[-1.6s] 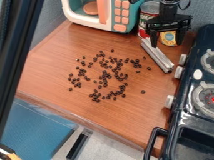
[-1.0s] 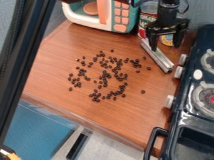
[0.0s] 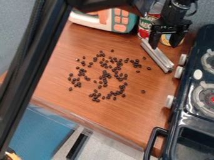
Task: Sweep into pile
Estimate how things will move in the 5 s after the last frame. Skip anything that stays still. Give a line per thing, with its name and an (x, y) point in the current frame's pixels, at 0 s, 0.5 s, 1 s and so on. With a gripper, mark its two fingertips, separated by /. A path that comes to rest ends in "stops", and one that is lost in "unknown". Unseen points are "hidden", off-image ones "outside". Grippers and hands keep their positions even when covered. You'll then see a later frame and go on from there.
silver aluminum bar: (157, 55) (157, 55) (157, 55) (157, 55) (157, 55) (156, 56) (154, 57) (150, 59) (140, 61) (126, 63) (109, 65)
dark coffee beans: (106, 75) (106, 75) (106, 75) (106, 75) (106, 75) (106, 75) (106, 75) (105, 75) (104, 75) (101, 77) (95, 79)
black robot gripper: (153, 49)/(174, 47) (147, 53)/(166, 51) (145, 55)/(163, 52) (148, 54)/(166, 51) (150, 56)/(167, 53) (150, 58)/(164, 55) (147, 60)/(160, 57) (144, 62)/(155, 59) (134, 65)/(145, 61) (120, 67)/(131, 64) (103, 69)/(114, 66)

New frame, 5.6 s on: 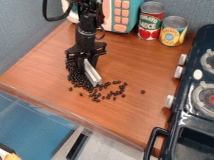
silver aluminum bar: (88, 67) (93, 63) (117, 58) (142, 67) (146, 75) (144, 77) (128, 77) (112, 76) (107, 71) (101, 67) (114, 57)
dark coffee beans: (88, 82) (88, 81) (88, 81) (88, 81) (88, 81) (88, 81) (86, 81) (85, 81) (81, 82) (77, 83) (77, 83)
black robot gripper: (82, 72)/(93, 69) (88, 70)/(98, 66) (112, 65)/(123, 62) (135, 74)/(147, 70) (140, 80)/(152, 77) (138, 83)/(150, 80) (122, 83)/(134, 80) (106, 82)/(118, 79) (101, 78)/(113, 75) (96, 74)/(108, 71) (108, 63)/(120, 59)

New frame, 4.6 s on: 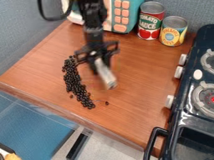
silver aluminum bar: (100, 66) (117, 55) (121, 49) (106, 52) (91, 56) (95, 57) (99, 57) (114, 69) (125, 83) (113, 84) (90, 69)
black robot gripper: (95, 73)/(107, 70) (112, 61)/(123, 57) (116, 54)/(126, 50) (100, 58)/(110, 53) (85, 61)/(95, 56) (90, 63)/(100, 58) (95, 66)/(105, 60) (110, 78)/(121, 73) (119, 91)/(132, 88) (107, 89)/(120, 88) (83, 75)/(96, 73)

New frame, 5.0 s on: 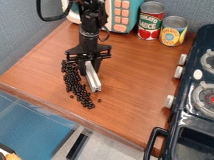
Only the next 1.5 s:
silver aluminum bar: (90, 69) (104, 67) (114, 66) (124, 66)
black robot gripper: (83, 75)/(96, 73) (98, 73)/(111, 71) (107, 71)/(123, 69) (117, 70)/(135, 67)

